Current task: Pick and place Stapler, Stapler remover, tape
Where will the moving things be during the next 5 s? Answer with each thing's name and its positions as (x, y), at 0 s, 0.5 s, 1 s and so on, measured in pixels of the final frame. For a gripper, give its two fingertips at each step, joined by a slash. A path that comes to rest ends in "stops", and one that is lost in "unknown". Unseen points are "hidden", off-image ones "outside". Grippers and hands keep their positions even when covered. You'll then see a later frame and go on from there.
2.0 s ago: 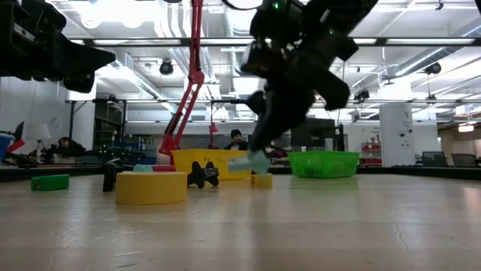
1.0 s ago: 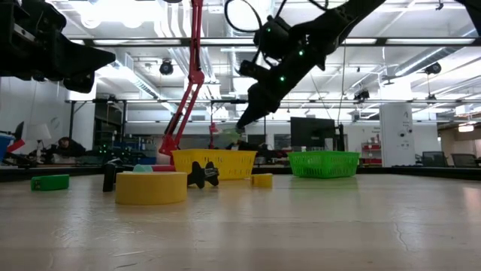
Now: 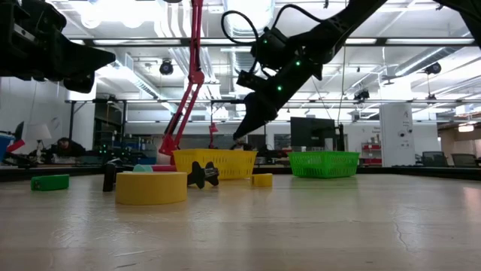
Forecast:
black staple remover: (201, 175) (201, 175) (201, 175) (201, 175) (201, 175) (201, 175) (201, 175) (206, 160) (214, 141) hidden hidden
robot's right gripper: (235, 136)/(236, 136) (218, 121)/(218, 123) (217, 127)/(219, 130) (214, 152)/(217, 154) (208, 168)/(211, 170) (201, 160)/(204, 162) (206, 166)/(207, 167) (201, 151)/(201, 151) (216, 116)/(216, 116) (222, 126)/(222, 126) (221, 126)/(224, 127)

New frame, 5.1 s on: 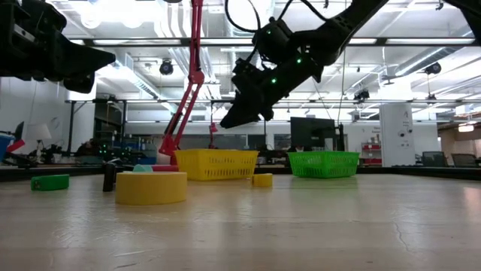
large yellow tape roll: (151, 188) (151, 188) (151, 188) (151, 188) (151, 188) (151, 188) (155, 187) (161, 185) hidden hidden hidden
robot's left gripper: (110, 64)/(110, 64) (110, 64)/(110, 64) (111, 59)/(111, 59) (109, 7)/(108, 7) (145, 38)/(139, 18) (173, 65)/(161, 45) (157, 167)/(146, 172) (160, 176)/(156, 179) (234, 115)/(236, 114) outside outside
robot's right gripper: (220, 124)/(223, 126) (219, 58)/(219, 64) outside outside outside (310, 1)/(310, 2) outside/(316, 0) outside (314, 27)/(314, 27) outside outside

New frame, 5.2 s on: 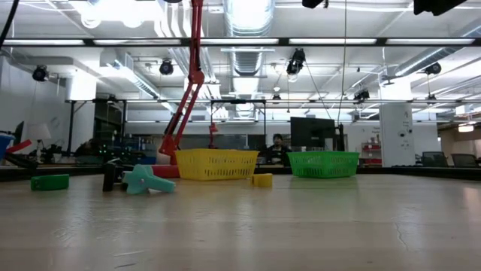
large yellow tape roll: hidden hidden hidden hidden hidden (282, 21) (298, 68) (311, 114) (315, 139) (321, 151) (320, 157)
robot's right gripper: outside outside outside outside outside outside (309, 80)/(310, 81) (322, 118)/(324, 118) (320, 135)/(322, 135) (325, 148)/(327, 147) (323, 147)/(326, 145)

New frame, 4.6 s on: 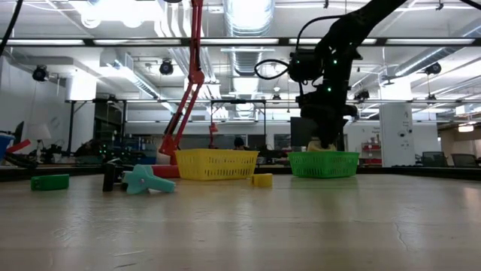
teal staple remover: (147, 181) (147, 181) (147, 181) (147, 181) (147, 181) (147, 181) (147, 181) (147, 181) (147, 181) (149, 181) (166, 167)
robot's left gripper: outside outside outside (231, 30)/(244, 19) (224, 56)/(234, 48) (201, 90)/(201, 82) (162, 125)/(158, 122) (143, 152)/(134, 150) (146, 167)/(139, 169) (146, 167)/(144, 168) (155, 159)/(155, 159)
robot's right gripper: (325, 148)/(327, 147) (320, 147)/(324, 145) (314, 138)/(320, 138) (314, 95)/(318, 98) (325, 71)/(325, 80) (325, 70)/(324, 78) (325, 68)/(323, 76) stops

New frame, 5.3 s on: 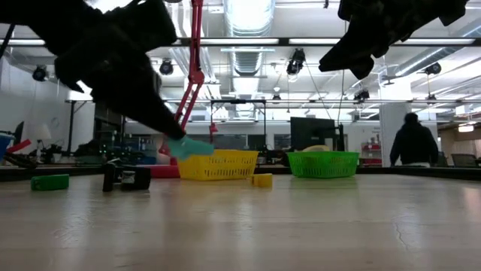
teal staple remover: (189, 148) (217, 113) (225, 108) (234, 102) (235, 101) (229, 108) (218, 130) hidden hidden hidden hidden
robot's left gripper: (181, 131)/(181, 131) (210, 97)/(210, 97) (218, 93)/(218, 93) (227, 88)/(227, 88) (232, 88)/(232, 88) (227, 96)/(227, 96) (216, 121)/(216, 121) (213, 123)/(213, 124) (216, 124)/(220, 124) (227, 127)/(231, 124) (140, 151)/(134, 150)
robot's right gripper: (322, 66)/(321, 70) (322, 66)/(321, 70) (322, 66)/(321, 70) (324, 71)/(323, 74) (325, 73)/(324, 77) (325, 75)/(324, 78) (328, 82)/(327, 84) (325, 78)/(325, 81) (328, 84)/(327, 87) stops

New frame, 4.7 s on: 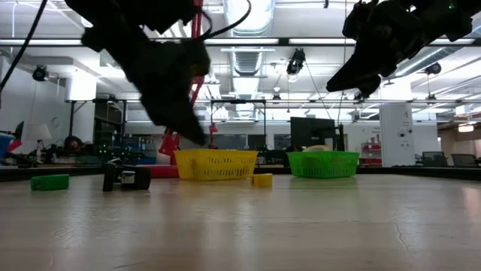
black stapler: (126, 178) (126, 178) (126, 178) (126, 178) (126, 178) (122, 178) (113, 177) (105, 176) (102, 175) (116, 166) (126, 106)
robot's left gripper: (206, 138)/(207, 134) (131, 140)/(124, 139) (120, 144)/(110, 144) (128, 148)/(111, 152) (122, 158)/(101, 164) (121, 164)/(101, 170) (123, 164)/(107, 168) (120, 165)/(111, 167) (124, 163)/(120, 164) (141, 151)/(138, 152) (161, 84)/(158, 82)

